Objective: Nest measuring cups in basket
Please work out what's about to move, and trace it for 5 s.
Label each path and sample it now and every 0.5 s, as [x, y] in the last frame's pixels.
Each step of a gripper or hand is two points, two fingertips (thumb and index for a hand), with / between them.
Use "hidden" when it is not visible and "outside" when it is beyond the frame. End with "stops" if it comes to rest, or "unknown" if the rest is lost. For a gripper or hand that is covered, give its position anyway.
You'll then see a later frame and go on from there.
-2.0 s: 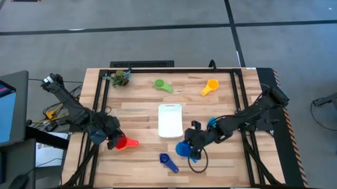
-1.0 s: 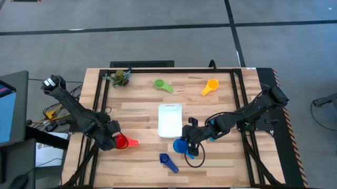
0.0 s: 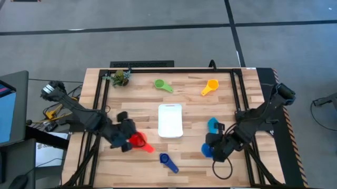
red measuring cup: [141, 142] [159, 146] [176, 150] [194, 153] [194, 153] [194, 152] [192, 152] [191, 151] [191, 151] [195, 151] [196, 151]
blue measuring cup: [211, 153] [216, 157] [221, 161] [226, 165] [222, 165] [217, 164] [200, 157] [194, 157] [195, 151] stops
robot's left gripper: [138, 132]/[138, 132] [179, 140]/[179, 140] [195, 146]/[195, 146] [191, 142]/[191, 142] [191, 142]/[191, 143] [193, 142]/[193, 145] [176, 141]/[176, 146] [154, 122]/[155, 126] [152, 121]/[153, 125] [152, 119]/[154, 122] [152, 116]/[153, 120]
robot's right gripper: [209, 144]/[209, 144] [223, 155]/[223, 155] [228, 158]/[228, 158] [226, 157]/[226, 156] [222, 157]/[222, 157] [219, 157]/[220, 156] [198, 147]/[198, 147] [192, 146]/[192, 146] [193, 143]/[193, 143] [194, 144]/[195, 141] [198, 129]/[201, 125]

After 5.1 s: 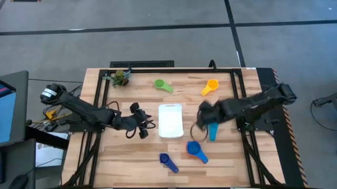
yellow measuring cup: [211, 87] [211, 87] [211, 87] [211, 87] [211, 87] [207, 101] [202, 119] [198, 136] [198, 150] [198, 152] [196, 152]
robot's left gripper: [152, 116]/[154, 119] [151, 104]/[153, 107] [150, 93]/[151, 96] [149, 90]/[149, 93] [143, 92]/[144, 94] [143, 92]/[144, 94] [146, 93]/[147, 96] [151, 91]/[152, 93] [150, 90]/[151, 93] [150, 88]/[151, 91] [150, 84]/[151, 87]
robot's right gripper: [202, 118]/[205, 115] [216, 90]/[220, 90] [214, 90]/[218, 89] [216, 86]/[220, 86] [215, 87]/[219, 87] [214, 87]/[216, 87] [204, 99]/[204, 99] [197, 130]/[197, 130] [195, 143]/[195, 143] [195, 145]/[196, 143] [197, 144]/[197, 139]

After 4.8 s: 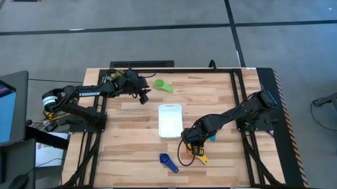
green measuring cup: [163, 86] [163, 86] [163, 86] [163, 86] [163, 86] [162, 88] [163, 87] [172, 102] [185, 121] [196, 140] [201, 148]
robot's left gripper: [149, 86]/[151, 89] [153, 80]/[155, 82] [157, 80]/[159, 82] [156, 78]/[157, 79] [156, 80]/[157, 81] [157, 82]/[157, 82] [158, 81]/[158, 81] [167, 93]/[167, 93] [179, 113]/[179, 113] [193, 131]/[193, 131] [197, 139]/[197, 139]
robot's right gripper: [195, 145]/[196, 141] [195, 135]/[197, 129] [198, 121]/[200, 117] [198, 119]/[200, 116] [197, 115]/[198, 112] [196, 116]/[198, 113] [203, 115]/[205, 112] [209, 108]/[212, 105] [213, 107]/[216, 104] [214, 110]/[217, 107] [214, 113]/[216, 110]

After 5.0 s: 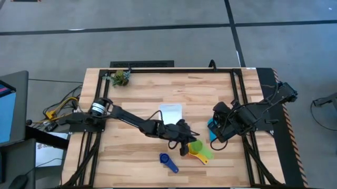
teal measuring cup: [213, 128] [213, 128] [213, 128] [213, 128] [213, 128] [213, 129] [213, 130] [213, 131] [204, 139] [199, 148] [199, 152]
human hand: outside outside outside [287, 127]/[286, 137] [260, 37]/[255, 45] outside outside outside outside outside outside
robot's left gripper: [197, 139]/[197, 139] [194, 144]/[194, 144] [193, 140]/[194, 144] [177, 145]/[177, 150] [170, 143]/[170, 148] [169, 143]/[170, 148] [168, 141]/[169, 146] [168, 138]/[168, 143] [163, 130]/[164, 135] stops
robot's right gripper: [214, 113]/[216, 110] [214, 113]/[216, 111] [214, 115]/[217, 113] [214, 122]/[216, 120] [217, 126]/[220, 125] [216, 124]/[218, 123] [215, 124]/[217, 123] [213, 123]/[214, 123] [200, 130]/[200, 130] [196, 143]/[196, 142] [195, 146]/[195, 145]

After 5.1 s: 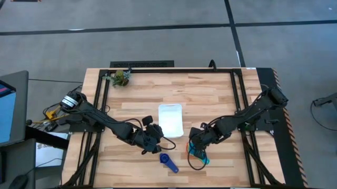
robot's left gripper: [163, 130]/[164, 135] [162, 130]/[164, 134] [162, 133]/[163, 138] [163, 145]/[163, 150] [163, 147]/[164, 152] [158, 143]/[158, 148] [150, 131]/[151, 136] [148, 129]/[150, 134] stops
robot's right gripper: [195, 146]/[195, 145] [196, 147]/[197, 144] [195, 148]/[197, 141] [191, 146]/[193, 140] [187, 148]/[189, 141] [171, 150]/[173, 144] [162, 152]/[164, 146] [163, 155]/[163, 149] [165, 155]/[166, 149] [169, 152]/[170, 147] [172, 152]/[173, 146]

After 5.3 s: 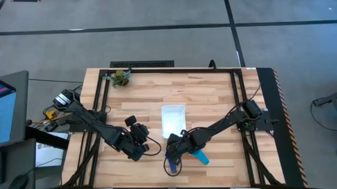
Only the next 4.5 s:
navy measuring cup: [171, 161] [171, 161] [172, 161] [172, 161] [172, 161] [172, 161] [172, 161] [176, 160] [184, 159] [191, 158]
white plastic basket: [174, 122] [174, 122] [171, 118] [171, 118] [171, 117] [170, 116] [170, 114] stops
robot's right gripper: [172, 152]/[174, 147] [170, 152]/[172, 148] [171, 151]/[174, 146] [171, 146]/[173, 141] [170, 151]/[173, 145] [167, 154]/[169, 146] [169, 153]/[172, 145] [171, 152]/[172, 148] [170, 153]/[170, 153] [183, 150]/[183, 150]

